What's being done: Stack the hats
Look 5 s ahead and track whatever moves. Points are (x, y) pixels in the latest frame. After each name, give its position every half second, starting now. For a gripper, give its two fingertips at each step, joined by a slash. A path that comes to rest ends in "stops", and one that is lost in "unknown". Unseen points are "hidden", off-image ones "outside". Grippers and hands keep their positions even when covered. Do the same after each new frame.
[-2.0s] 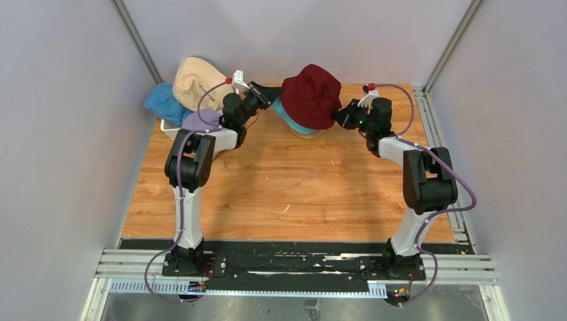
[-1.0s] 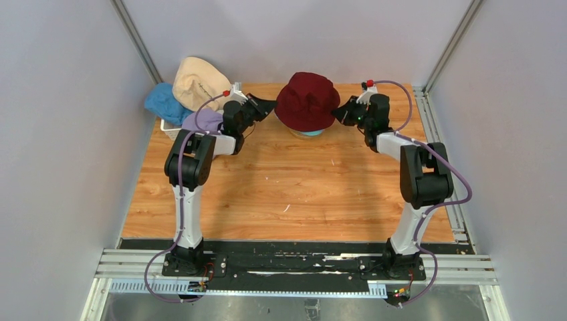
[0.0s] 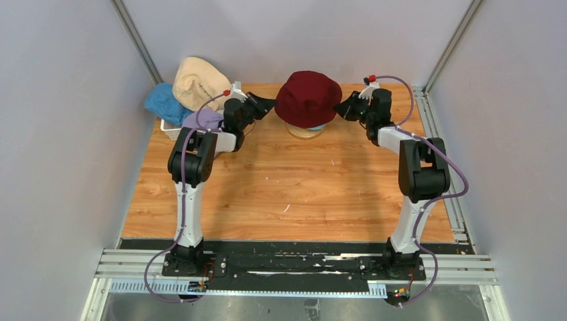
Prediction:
lavender bucket hat: (211, 131) (211, 131) (211, 131) (211, 131) (211, 131) (211, 131) (211, 131) (211, 131) (211, 131) (212, 130) (211, 119)
robot's left gripper: (275, 100)/(276, 100) (271, 94)/(277, 89) (255, 90)/(263, 84) (248, 80)/(257, 76) (238, 82)/(250, 77) (197, 105)/(208, 96) (197, 140)/(206, 129) (194, 152)/(205, 136) (194, 159)/(207, 141) (195, 151)/(205, 138) (205, 136)/(205, 136)
robot's right gripper: (335, 107)/(336, 107) (348, 103)/(354, 105) (351, 82)/(355, 84) (338, 70)/(343, 72) (327, 74)/(332, 75) (336, 72)/(343, 72) (337, 82)/(344, 81) stops

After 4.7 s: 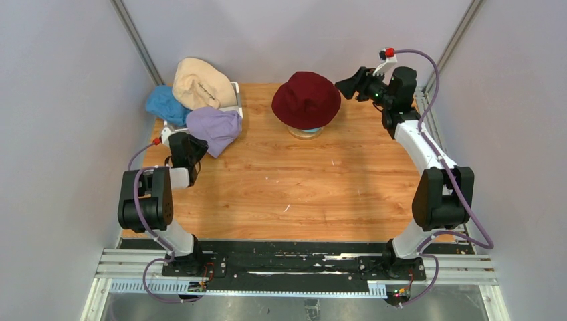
lavender bucket hat: (214, 129) (208, 111) (209, 95) (230, 74) (259, 53) (269, 47) (274, 44) (278, 38) (284, 32) (290, 27) (307, 33)
robot's left gripper: (201, 145)/(204, 141) (197, 118)/(197, 118) (195, 81)/(195, 81) (220, 44)/(220, 44) (250, 27)/(250, 27) (260, 19)/(260, 19) (263, 19)/(263, 19) (264, 18)/(264, 18) (266, 17)/(266, 17) (268, 20)/(268, 20) (285, 29)/(285, 29)
robot's right gripper: (336, 84)/(347, 83) (335, 83)/(347, 83) (334, 83)/(345, 82) (327, 80)/(338, 77) (298, 77)/(310, 72) (276, 80)/(286, 75) (273, 66)/(282, 63) (275, 61)/(278, 60) (292, 63)/(292, 63) (300, 60)/(300, 59) (321, 58)/(322, 58)

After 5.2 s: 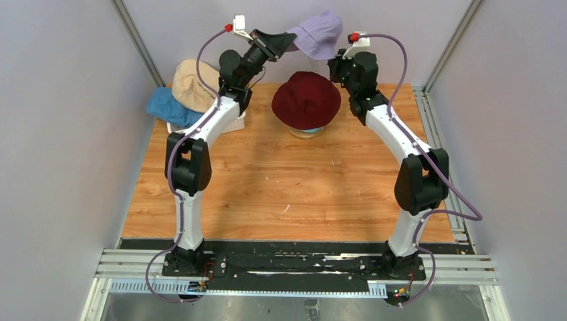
lavender bucket hat: (316, 36) (317, 62) (313, 75) (310, 86) (306, 94) stops
robot's left gripper: (294, 34)/(294, 34) (294, 73)/(294, 73) (292, 84)/(292, 84) (290, 99)/(290, 99) (283, 103)/(283, 103) (265, 101)/(269, 99) (272, 81)/(275, 79) (276, 87)/(278, 84) (281, 86)/(284, 83) (284, 83)/(284, 83) (283, 79)/(283, 79)
robot's right gripper: (330, 62)/(331, 62) (338, 78)/(339, 78) (341, 91)/(341, 90) (339, 104)/(340, 103) (341, 100)/(343, 100) (331, 80)/(334, 80) (330, 81)/(333, 81) (333, 75)/(338, 75) (338, 76)/(343, 75) (343, 81)/(348, 80) (348, 82)/(354, 82)

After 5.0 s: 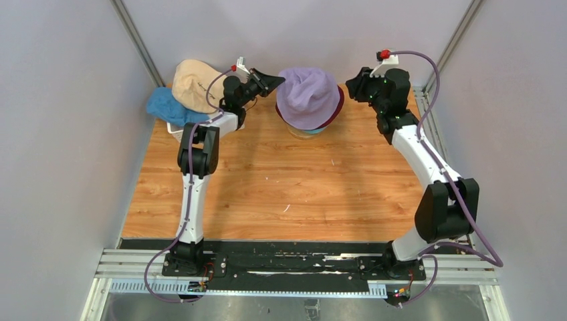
robot's left gripper: (283, 78)/(283, 78) (283, 77)/(283, 77) (283, 77)/(284, 76) (283, 78)/(284, 76) (284, 77)/(284, 77) (284, 78)/(284, 77) (284, 79)/(284, 78) (284, 80)/(284, 79) (284, 83)/(284, 83) (283, 85)/(283, 85) (282, 94)/(282, 94)
robot's right gripper: (347, 82)/(354, 82) (340, 86)/(348, 88) (335, 89)/(340, 91) (335, 93)/(339, 96) (339, 91)/(339, 94) (339, 90)/(338, 94) (335, 92)/(334, 96) (333, 95)/(332, 95) (335, 92)/(335, 92) stops

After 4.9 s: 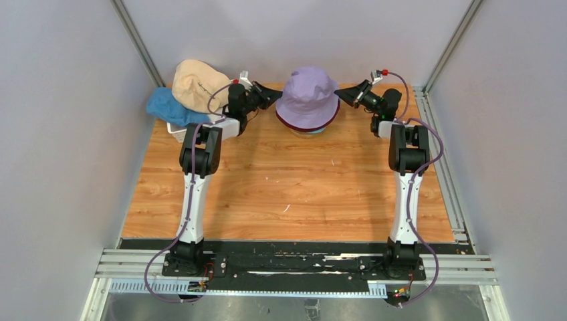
blue bucket hat: (175, 108) (175, 108) (175, 108) (175, 108) (175, 108) (175, 108) (175, 108) (175, 108) (177, 108) (178, 91) (178, 73)
robot's left gripper: (282, 93)/(282, 93) (282, 94)/(282, 94) (282, 94)/(282, 94) (276, 96)/(279, 93) (249, 86)/(257, 81) (182, 76)/(197, 69) (157, 120)/(168, 108) (155, 123)/(165, 110) (153, 120)/(163, 107) (160, 102)/(160, 102) (165, 61)/(165, 61)
robot's right gripper: (336, 91)/(336, 92) (336, 95)/(336, 95) (337, 97)/(337, 97) (341, 99)/(341, 101) (358, 91)/(360, 94) (335, 58)/(344, 56) (304, 86)/(313, 83) (304, 89)/(313, 86) stops

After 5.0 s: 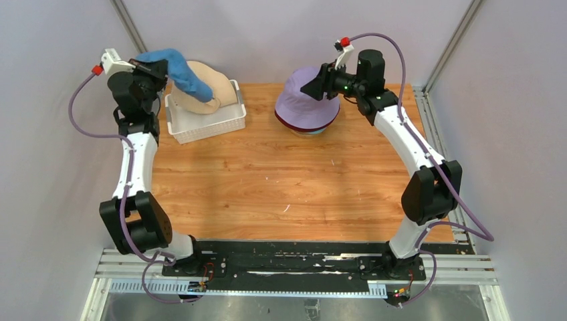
blue bucket hat: (178, 73) (243, 55) (266, 51) (282, 57) (289, 70) (289, 65) (288, 65) (295, 71) (306, 74) (314, 77) (320, 79)
robot's left gripper: (166, 60)/(166, 60) (224, 35)/(224, 35) (247, 31)/(247, 31) (263, 35)/(263, 35) (273, 47)/(273, 47) (278, 50)/(278, 50) (267, 44)/(267, 44) (277, 54)/(278, 53) (283, 57)/(291, 53) (275, 69)/(286, 65) (261, 72)/(273, 67)
robot's right gripper: (301, 89)/(309, 86) (298, 87)/(306, 84) (299, 77)/(304, 75) (306, 62)/(309, 62) (305, 57)/(307, 58) (307, 54)/(307, 55) (303, 51)/(304, 51) (315, 61)/(315, 61) (333, 60)/(333, 60) (339, 67)/(340, 67) (348, 71)/(348, 71)

